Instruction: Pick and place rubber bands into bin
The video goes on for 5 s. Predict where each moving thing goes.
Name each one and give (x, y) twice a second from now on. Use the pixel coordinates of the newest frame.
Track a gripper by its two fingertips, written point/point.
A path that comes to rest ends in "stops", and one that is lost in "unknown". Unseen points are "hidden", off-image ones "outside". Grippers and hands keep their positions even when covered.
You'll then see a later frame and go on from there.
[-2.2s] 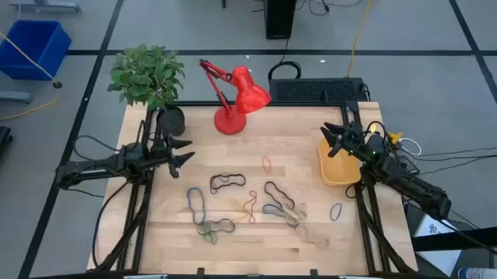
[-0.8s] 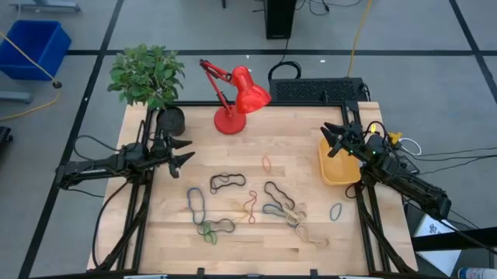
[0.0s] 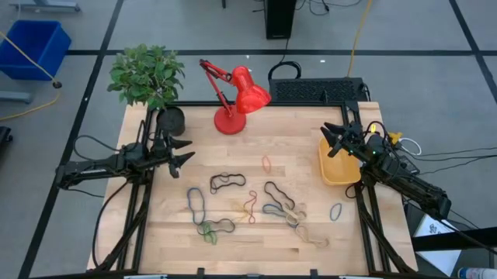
robot's right gripper: (320, 128)/(323, 125) (320, 129)/(323, 125) (320, 129)/(324, 124) (324, 125)/(327, 120) (318, 128)/(321, 121) (306, 163)/(304, 155) (323, 200)/(319, 194) (333, 211)/(329, 205) (334, 211)/(332, 207) (337, 212)/(335, 209) (335, 212)/(335, 211)

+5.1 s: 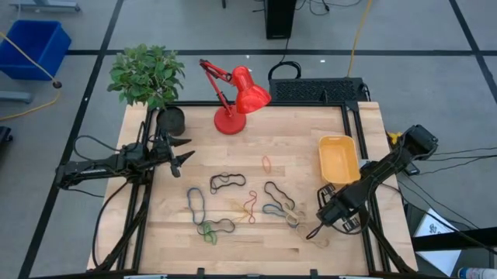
small blue rubber band: hidden hidden (292, 145) hidden hidden hidden hidden hidden (330, 164) stops
robot's right gripper: (335, 213)/(335, 213) (303, 184)/(303, 183) (297, 139)/(297, 139) (330, 137)/(330, 137) (339, 161)/(339, 161) (339, 164)/(340, 163) (336, 164)/(343, 161) (318, 153)/(324, 150) (293, 150)/(291, 140) (280, 187)/(279, 179) (293, 212)/(292, 205)

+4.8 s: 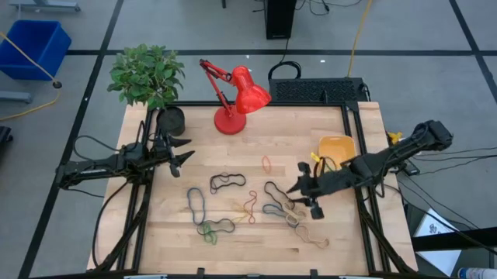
beige rubber band: (294, 215) (294, 215) (294, 215) (294, 215) (294, 211) (295, 194) (312, 154) (325, 130) (329, 125) (314, 157) (310, 158)
robot's right gripper: (289, 202)/(287, 194) (294, 217)/(293, 210) (294, 217)/(294, 210) (295, 220)/(295, 215) (296, 221)/(296, 220) (292, 204)/(292, 204) (311, 141)/(311, 141) (339, 111)/(339, 111) (336, 113)/(336, 113) (315, 156)/(315, 156) (308, 154)/(308, 154)

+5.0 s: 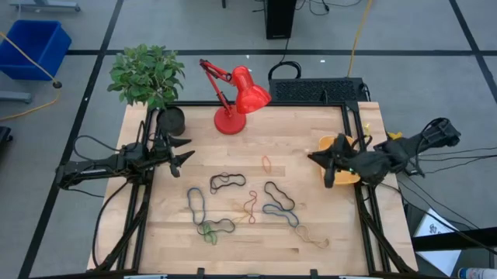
beige rubber band: (310, 158) hidden (337, 161) (335, 164) stops
tan rubber band: (312, 236) (312, 236) (312, 236) (312, 236) (312, 236) (312, 236) (312, 236) (312, 236) (311, 233) (308, 228) (305, 223)
robot's right gripper: (308, 154)/(308, 154) (331, 154)/(331, 154) (342, 156)/(342, 156) (348, 155)/(348, 155) (346, 157)/(349, 155) (332, 159)/(340, 155) (293, 189)/(293, 181) (305, 223)/(304, 216) (304, 230)/(304, 223) (305, 228)/(305, 227) (301, 221)/(301, 221)

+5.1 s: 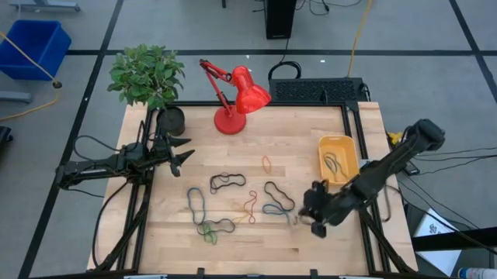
tan rubber band: (304, 222) (314, 198) (324, 175) (333, 163) (337, 166) stops
robot's right gripper: (299, 213)/(299, 213) (298, 165)/(298, 165) (313, 130)/(313, 130) (341, 149)/(341, 149) (340, 164)/(341, 163) (338, 164)/(344, 160) (300, 158)/(303, 154) (282, 167)/(281, 159) (274, 183)/(274, 176) (276, 189)/(277, 184) (279, 193)/(280, 188)

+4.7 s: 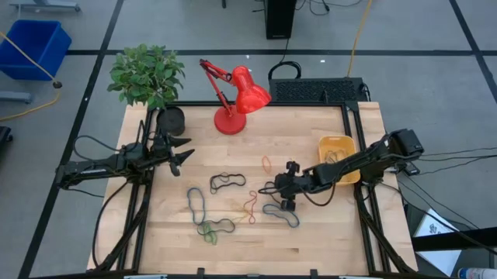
black rubber band: (280, 196) (280, 196) (280, 196) (278, 180) (293, 154) (317, 159) (334, 165) stops
robot's right gripper: (277, 191)/(278, 185) (280, 194)/(281, 189) (281, 192)/(281, 192) (279, 175)/(279, 175) (295, 141)/(295, 141) (324, 137)/(324, 137) (341, 158)/(341, 158) (339, 170)/(340, 169) (336, 168)/(342, 165) (302, 159)/(305, 155) (285, 169)/(285, 163)

